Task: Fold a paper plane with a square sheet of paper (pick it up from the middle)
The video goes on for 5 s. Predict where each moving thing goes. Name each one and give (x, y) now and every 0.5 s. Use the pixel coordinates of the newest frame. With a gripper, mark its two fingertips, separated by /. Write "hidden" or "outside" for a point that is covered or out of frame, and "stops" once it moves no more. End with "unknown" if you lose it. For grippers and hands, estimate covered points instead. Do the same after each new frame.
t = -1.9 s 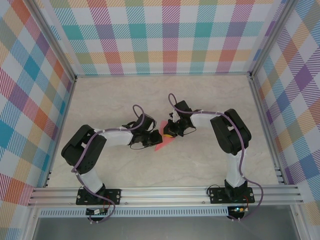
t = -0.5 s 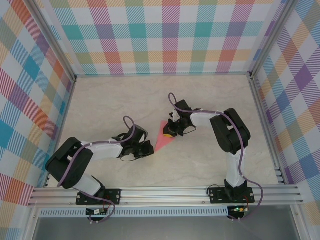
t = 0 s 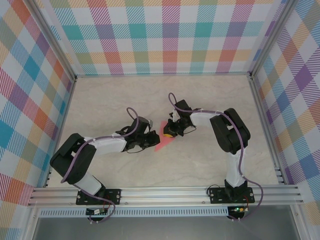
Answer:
robot's left gripper: (159, 141)/(160, 141) (158, 145)/(158, 145) (158, 145)/(158, 145) (157, 145)/(157, 145) (157, 145)/(157, 145) (157, 145)/(157, 145) (155, 146)/(158, 145) (147, 137)/(156, 134) (132, 139)/(145, 133) stops
robot's right gripper: (164, 135)/(164, 136) (164, 135)/(164, 135) (161, 139)/(162, 139) (160, 141)/(161, 141) (164, 136)/(164, 136) (170, 124)/(171, 124) (178, 117)/(182, 119) (169, 131)/(177, 135) (166, 134)/(173, 139) stops

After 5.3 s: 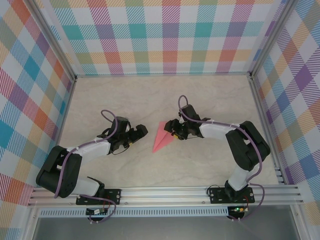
pink folded paper: (165, 134) (164, 134) (163, 131) (161, 125) (158, 120) (152, 119) hidden hidden hidden (142, 130) (150, 134)
robot's left gripper: (134, 139)/(146, 131) (134, 140)/(146, 132) (137, 140)/(148, 132) (148, 132)/(155, 125) (154, 125)/(155, 122) (150, 125)/(151, 124) (137, 126)/(138, 126) (142, 133)/(150, 135) (126, 127)/(141, 123) (107, 141)/(122, 131) (111, 140)/(125, 130)
robot's right gripper: (165, 130)/(171, 134) (161, 131)/(166, 135) (160, 130)/(161, 130) (160, 117)/(160, 117) (158, 116)/(158, 117) (164, 117)/(170, 122) (177, 124)/(189, 129) (183, 126)/(195, 131) (163, 132)/(173, 134) (135, 138)/(141, 138) (143, 143)/(149, 142)

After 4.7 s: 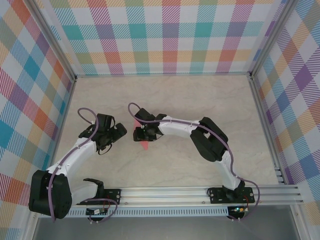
pink folded paper: (142, 130) (155, 136) (157, 136) (157, 136) (157, 136) (157, 136) (157, 135) (157, 135) stops
robot's left gripper: (108, 141)/(122, 131) (113, 140)/(127, 130) (125, 137)/(136, 129) (138, 140)/(146, 135) (147, 146)/(153, 142) (149, 147)/(153, 143) (151, 143)/(154, 140) (152, 141)/(153, 140) (152, 140)/(153, 140) (153, 137)/(153, 137) (153, 137)/(153, 137)
robot's right gripper: (136, 139)/(142, 139) (154, 148)/(160, 145) (154, 138)/(160, 138) (158, 140)/(164, 141) (160, 139)/(165, 141) (160, 139)/(165, 141) (160, 139)/(164, 141) (160, 138)/(167, 139) (159, 143)/(169, 137) (157, 146)/(161, 139) (157, 142)/(160, 138)

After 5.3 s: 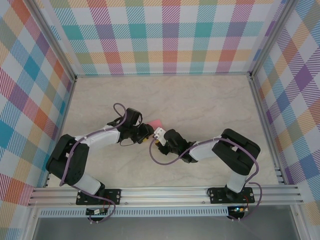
robot's left gripper: (148, 137)/(153, 134) (139, 136)/(148, 128) (144, 137)/(153, 131) (151, 135)/(156, 131) (154, 135)/(159, 132) (156, 132)/(160, 130) (159, 132)/(162, 129) (161, 132)/(164, 130) stops
robot's right gripper: (158, 141)/(159, 140) (161, 137)/(161, 137) (161, 135)/(162, 135) (162, 136)/(162, 136) (163, 135)/(163, 135) (165, 134)/(166, 135) stops

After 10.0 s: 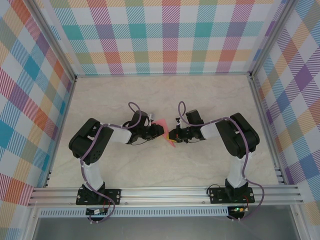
robot's right gripper: (167, 139)/(167, 139) (167, 138)/(167, 139) (168, 139)/(169, 139) (170, 141)/(170, 142) (170, 137)/(172, 138) (169, 142)/(169, 142) (170, 142)/(171, 142) (171, 143)/(171, 143) (173, 145)/(174, 145) (168, 139)/(169, 139) (169, 140)/(169, 140)

